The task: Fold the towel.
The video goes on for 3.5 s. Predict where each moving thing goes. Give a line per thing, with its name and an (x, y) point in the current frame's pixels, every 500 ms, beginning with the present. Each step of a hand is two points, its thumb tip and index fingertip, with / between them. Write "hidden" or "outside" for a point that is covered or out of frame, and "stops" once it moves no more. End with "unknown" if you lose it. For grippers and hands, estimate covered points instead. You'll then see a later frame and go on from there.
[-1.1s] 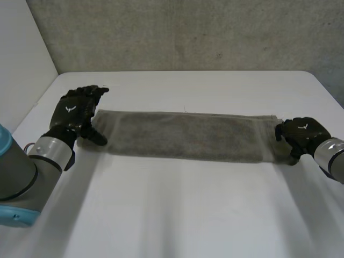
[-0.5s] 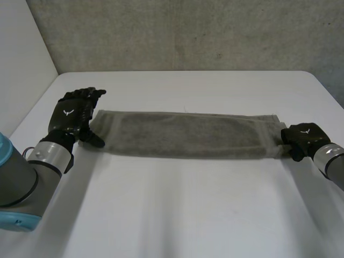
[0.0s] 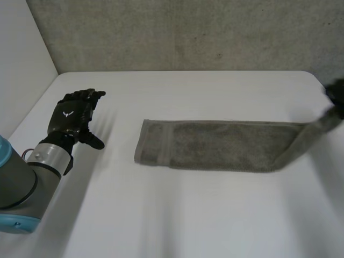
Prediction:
gray towel: (228, 145) (189, 144) (189, 144) (189, 146) (189, 150) (189, 155) stops
left hand: (102, 147)/(104, 94) (104, 148)/(106, 95) (123, 150)/(129, 99) (147, 149)/(157, 97) (144, 135)/(151, 78) (140, 122)/(145, 59) (153, 148)/(161, 93) (166, 176)/(178, 131)
right hand: (341, 115)/(328, 95) (140, 153)/(130, 141) (184, 158)/(167, 135) (228, 163)/(210, 138) (194, 171)/(180, 154) (161, 179)/(150, 170) (188, 177)/(176, 153) (222, 173)/(207, 132)

